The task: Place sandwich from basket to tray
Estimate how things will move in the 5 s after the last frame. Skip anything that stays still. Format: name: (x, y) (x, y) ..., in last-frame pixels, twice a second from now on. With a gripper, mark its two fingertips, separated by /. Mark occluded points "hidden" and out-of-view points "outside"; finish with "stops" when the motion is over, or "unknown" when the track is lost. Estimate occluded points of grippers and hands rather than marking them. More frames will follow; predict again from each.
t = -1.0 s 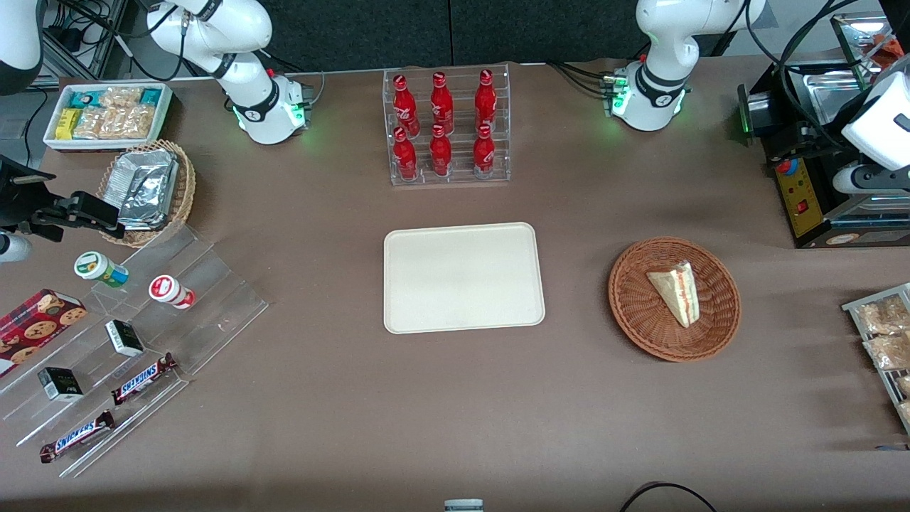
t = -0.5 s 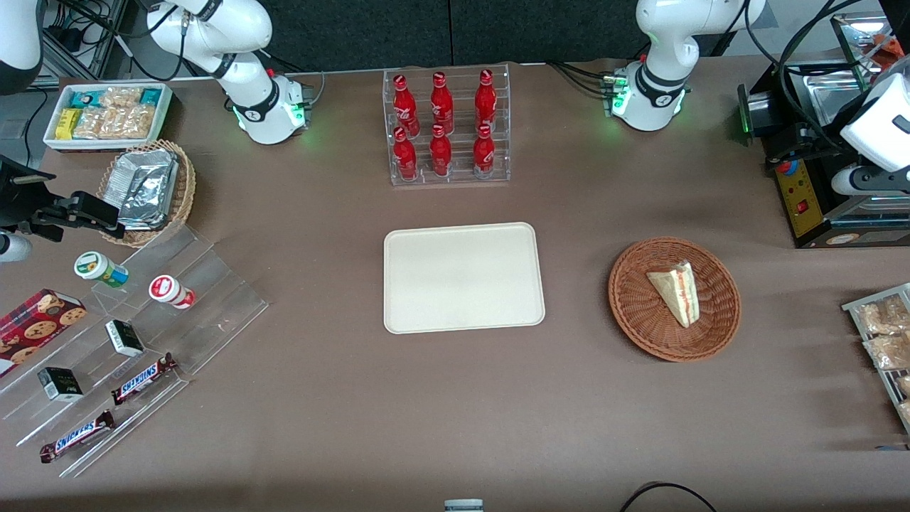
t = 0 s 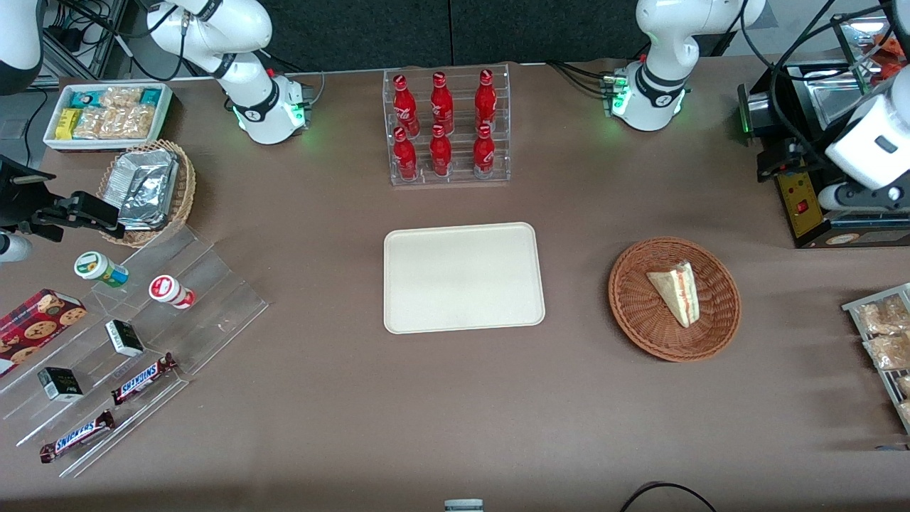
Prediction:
triangular sandwich: (677, 292) (677, 292) (677, 292) (677, 292) (677, 292) (677, 292) (677, 292) (677, 292) (677, 292) (659, 285) (638, 277)
gripper: (760, 178)/(821, 179) (729, 218)/(782, 216) (700, 244)/(744, 235) (689, 258)/(728, 243) (677, 272)/(712, 257) (664, 275)/(698, 261) (660, 277)/(694, 263) (659, 282)/(691, 267) (662, 282)/(687, 270) (671, 281)/(680, 277) (682, 271)/(688, 269)

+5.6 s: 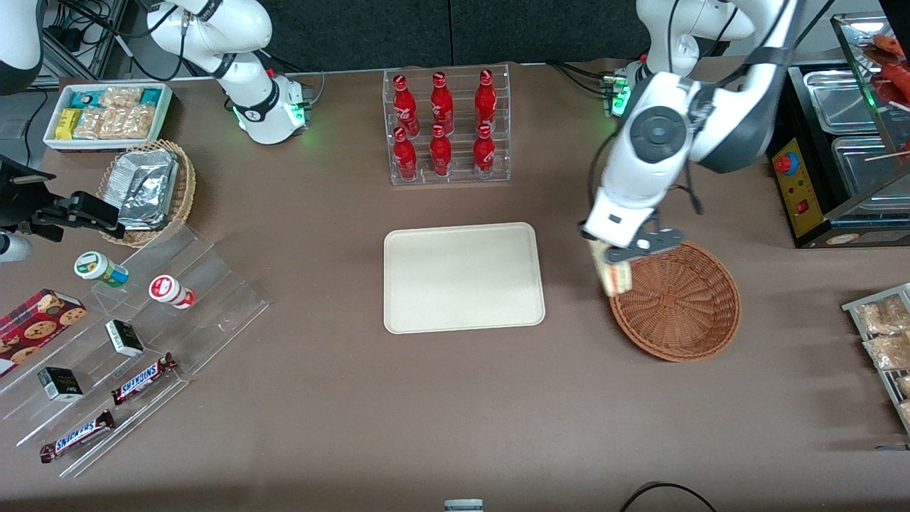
triangular sandwich: (611, 267) (523, 258) (487, 260) (470, 270) (466, 276) stops
gripper: (608, 240)/(615, 238) (514, 227)/(521, 227) (483, 234)/(489, 233) (467, 244)/(473, 243) (464, 252)/(470, 252) (459, 254)/(469, 254) (453, 254)/(488, 252) (507, 248)/(550, 238) (583, 224)/(632, 213) (653, 206)/(706, 199) (737, 177)/(796, 176)

